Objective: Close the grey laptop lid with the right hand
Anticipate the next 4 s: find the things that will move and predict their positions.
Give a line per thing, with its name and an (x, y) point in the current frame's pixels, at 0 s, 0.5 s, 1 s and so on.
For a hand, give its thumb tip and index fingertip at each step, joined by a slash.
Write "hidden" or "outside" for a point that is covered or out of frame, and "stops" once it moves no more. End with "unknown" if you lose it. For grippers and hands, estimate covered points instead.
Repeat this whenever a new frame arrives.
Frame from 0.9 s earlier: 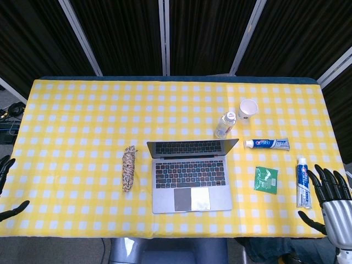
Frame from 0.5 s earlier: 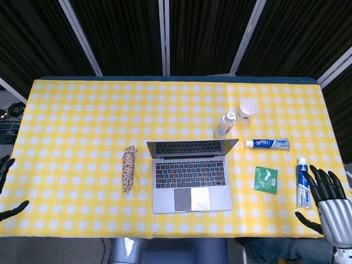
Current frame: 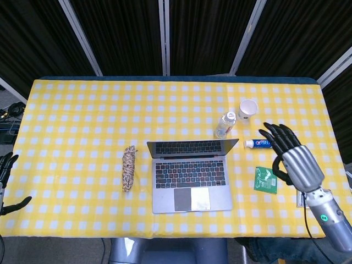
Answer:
grey laptop: (192, 176) (192, 176) (192, 176) (192, 182) stops
right robot hand: (278, 158)/(260, 130) (228, 140)/(206, 123) (217, 142)/(197, 129) (217, 153)/(196, 142) (217, 173)/(196, 164) (218, 196)/(198, 189) (220, 203)/(202, 199) (221, 206)/(203, 204) (222, 203)/(201, 198)

